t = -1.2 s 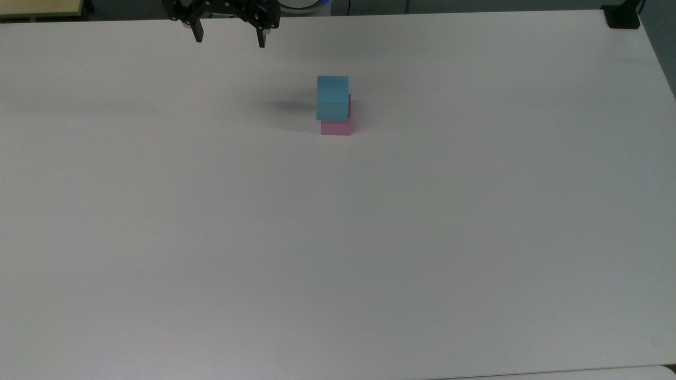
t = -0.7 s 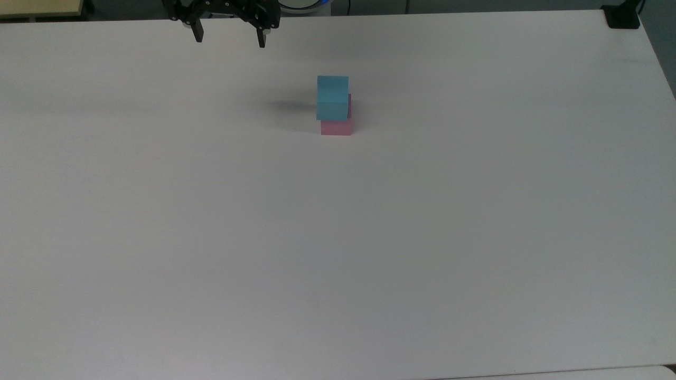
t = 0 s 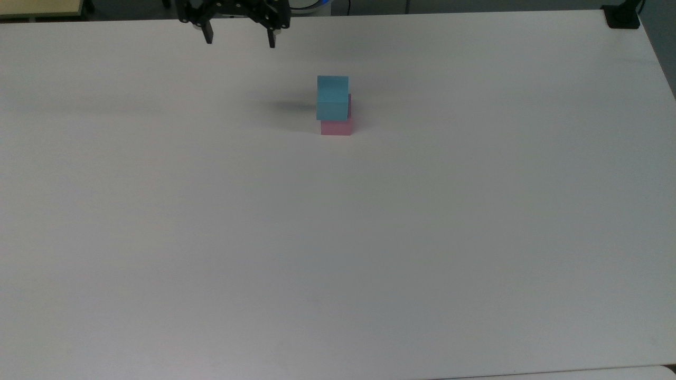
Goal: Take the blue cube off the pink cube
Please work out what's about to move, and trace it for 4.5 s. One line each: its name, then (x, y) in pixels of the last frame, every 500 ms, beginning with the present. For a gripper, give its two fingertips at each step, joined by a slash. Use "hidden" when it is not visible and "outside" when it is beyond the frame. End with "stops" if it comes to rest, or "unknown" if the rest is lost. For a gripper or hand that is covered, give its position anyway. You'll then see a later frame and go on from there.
blue cube: (333, 98) (333, 98) (332, 98) (330, 98) (333, 98) (333, 98) (338, 101) (381, 171) (400, 191) (400, 190)
gripper: (213, 41)/(270, 44) (280, 57)/(334, 55) (323, 87)/(368, 86) (315, 89)/(360, 89) (320, 85)/(366, 84) (312, 89)/(357, 89) (321, 90)/(349, 90) (367, 168)/(395, 165) (380, 185)/(422, 180) (291, 85)/(348, 89)

